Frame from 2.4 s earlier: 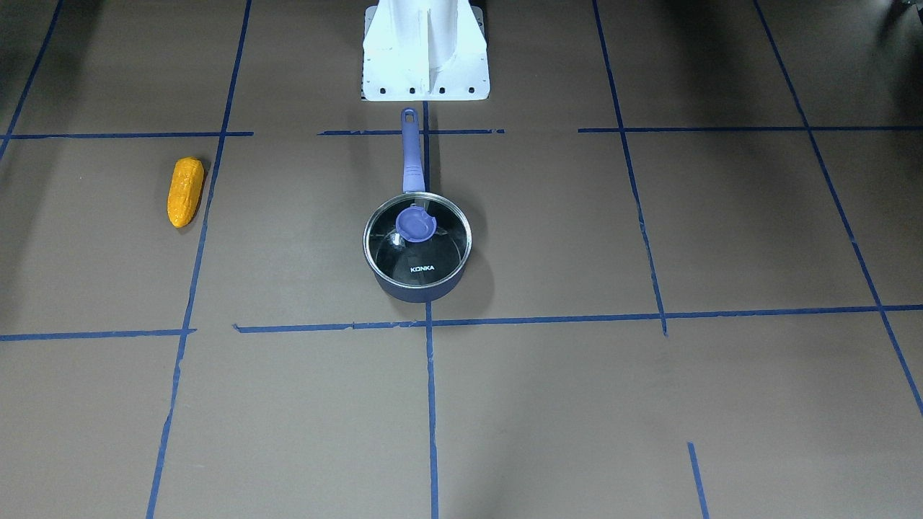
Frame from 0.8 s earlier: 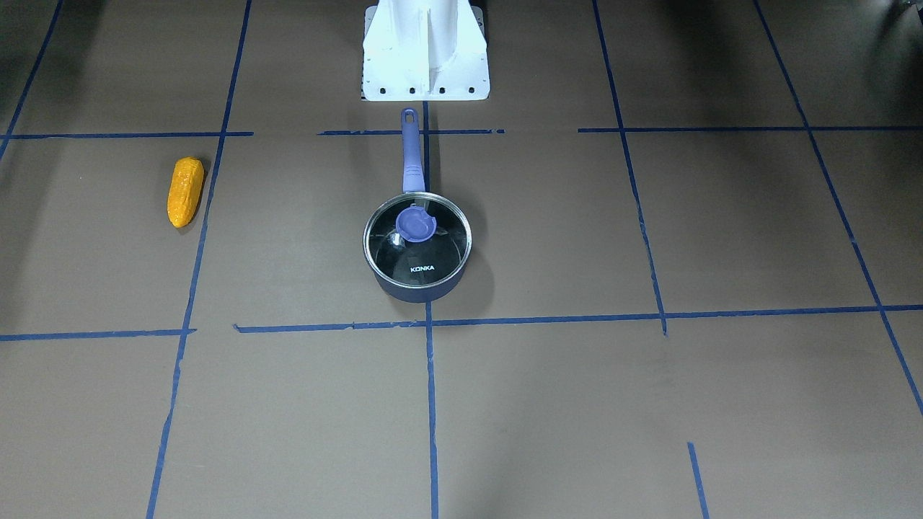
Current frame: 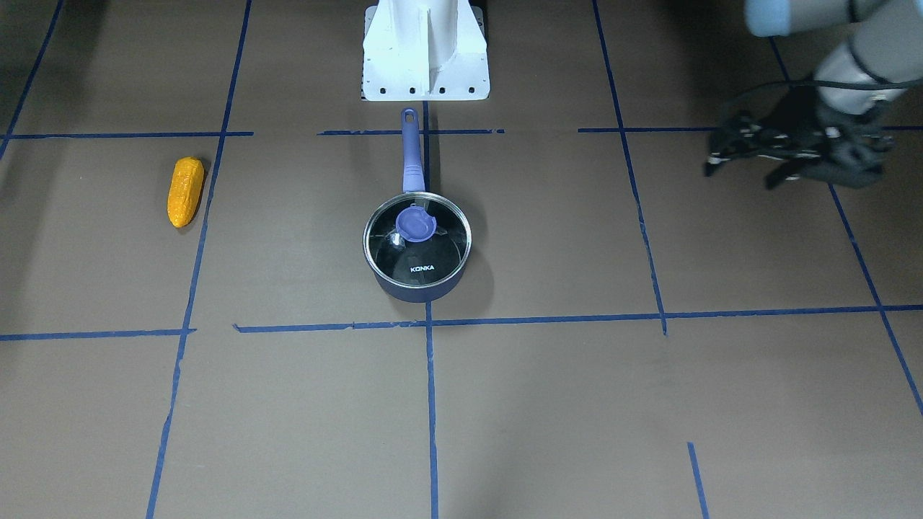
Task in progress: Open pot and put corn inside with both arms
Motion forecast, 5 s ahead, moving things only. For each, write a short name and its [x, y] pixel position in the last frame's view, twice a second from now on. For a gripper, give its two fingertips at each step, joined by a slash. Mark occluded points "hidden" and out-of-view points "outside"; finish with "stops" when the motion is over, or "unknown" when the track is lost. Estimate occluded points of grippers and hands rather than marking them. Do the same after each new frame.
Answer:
robot's left gripper: [710, 182]/[650, 172] [588, 165]/[526, 160] [487, 191]/[425, 187] [442, 209]/[383, 208] [440, 217]/[382, 217] [443, 227]/[386, 227] [442, 237]/[386, 236] [442, 236]/[386, 236] [443, 234]/[388, 235] [438, 226]/[384, 228] [430, 225]/[389, 227]

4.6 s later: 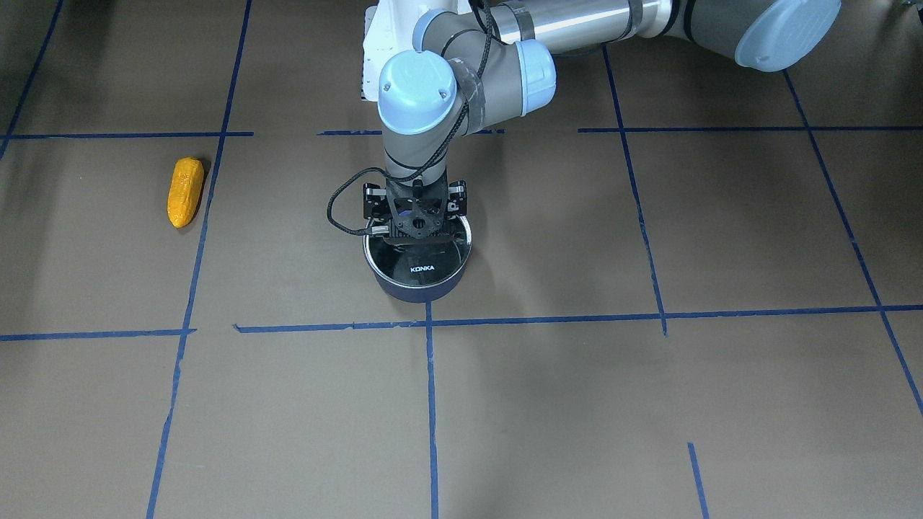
glass lid with blue knob: [417, 238] [417, 236] [417, 234] [436, 230] [476, 224] [515, 217] [543, 216] [555, 222] [558, 229] [561, 236] [562, 239]
robot's left gripper: [437, 225]/[384, 227] [430, 225]/[389, 227] [428, 225]/[390, 226] [437, 206]/[398, 207] [491, 199]/[453, 199] [548, 199]/[511, 198] [566, 207]/[531, 205] [572, 210]/[537, 209] [580, 219]/[546, 218] [581, 225]/[547, 223] [585, 216]/[537, 213]
robot's right gripper: outside outside outside outside outside outside [14, 193]/outside [95, 196]/[37, 195] [136, 198]/[82, 197] [136, 197]/[83, 196] [150, 198]/[96, 195]

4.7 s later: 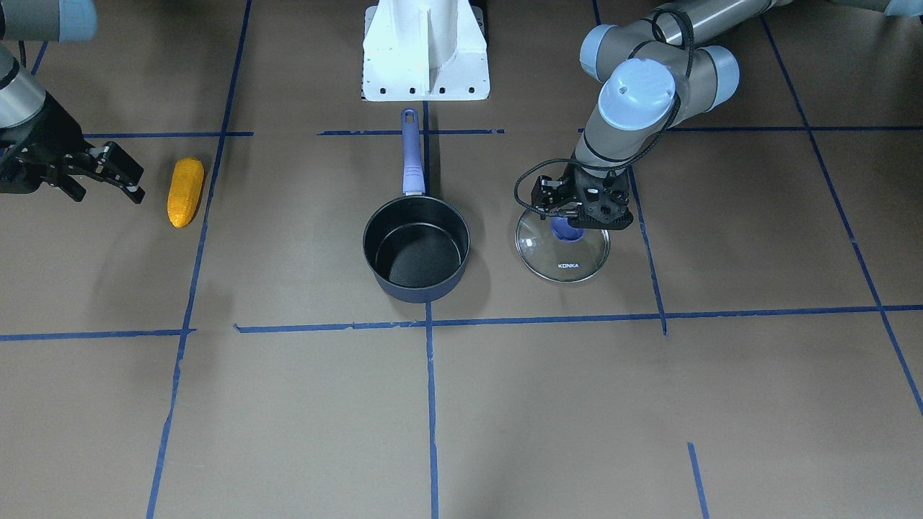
yellow corn cob: [185, 192] [185, 192] [185, 192] [185, 192] [185, 192] [185, 192] [185, 192] [196, 185] [221, 179] [292, 183] [349, 200]
robot's left gripper: [582, 222]/[544, 220] [584, 210]/[536, 207] [602, 192]/[551, 191] [612, 190]/[560, 189] [621, 189]/[568, 189] [636, 185]/[582, 186] [720, 193]/[664, 191] [844, 192]/[785, 186] outside/[869, 185] outside/[910, 184] outside/[919, 183]
robot's right gripper: [139, 198]/[85, 196] [167, 197]/[114, 194] [197, 190]/[146, 186] [209, 190]/[160, 187] [209, 193]/[161, 189] [208, 193]/[169, 189] [201, 193]/[181, 191] [209, 184]/[189, 183] [234, 177]/[213, 178] [308, 176]/[286, 176] [379, 202]/[355, 202]

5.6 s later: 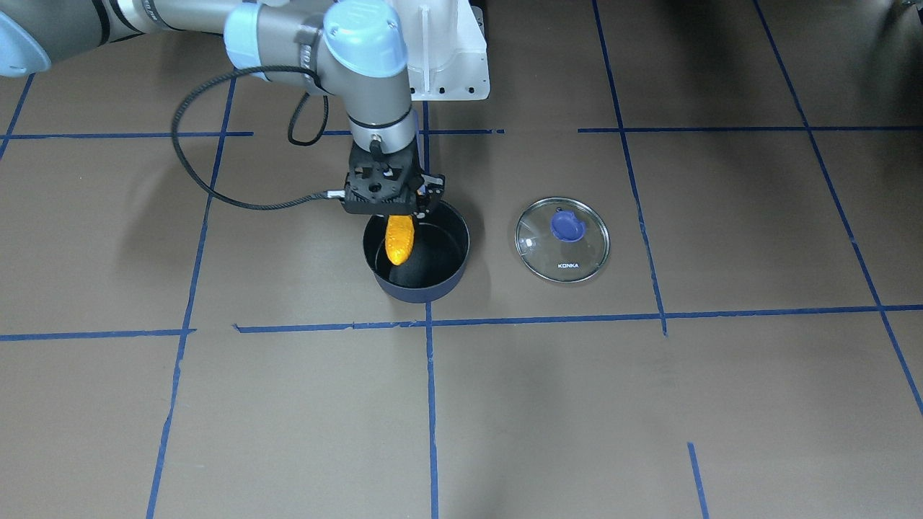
yellow corn cob: [399, 232] [411, 237] [423, 241] stops
robot's right gripper: [420, 230]/[396, 229] [432, 230]/[386, 228] [400, 234]/[342, 233] [276, 236]/[214, 245] [135, 246]/[69, 255] outside outside outside stops

